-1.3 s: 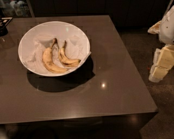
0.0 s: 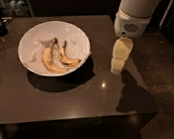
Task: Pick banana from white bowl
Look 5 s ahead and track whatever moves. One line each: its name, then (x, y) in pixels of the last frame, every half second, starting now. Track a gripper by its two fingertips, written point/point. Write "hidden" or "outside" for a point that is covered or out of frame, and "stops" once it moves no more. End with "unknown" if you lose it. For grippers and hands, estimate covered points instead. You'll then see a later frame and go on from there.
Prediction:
robot gripper: (115, 73)/(114, 65) (99, 65)/(99, 56) (93, 60)/(93, 52) (84, 61)/(86, 53) (72, 61)/(76, 52) (70, 59)/(74, 51) (68, 58)/(72, 50) (65, 59)/(71, 50) (64, 62)/(69, 52) (63, 63)/(68, 54) (63, 64)/(68, 55)

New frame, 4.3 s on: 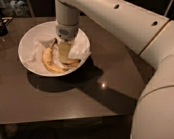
yellow banana with brown streak: (67, 59) (67, 59) (67, 59) (67, 59) (67, 59) (67, 59) (67, 59) (67, 58) (68, 55) (69, 52) (70, 51)
robot gripper: (63, 62)/(69, 53) (63, 64)/(68, 54) (64, 65)/(69, 55) (64, 66)/(69, 56) (65, 67)/(70, 56) (65, 66)/(69, 57) (65, 66)/(69, 57) (65, 65)/(69, 58) (66, 62)/(69, 56) (68, 59)/(70, 53) (70, 59)/(73, 52)

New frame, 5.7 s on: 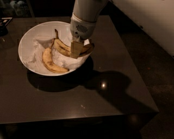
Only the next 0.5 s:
yellow banana with brown streak: (72, 49) (78, 50)
robot gripper: (74, 58)/(76, 51) (81, 60)/(83, 53)

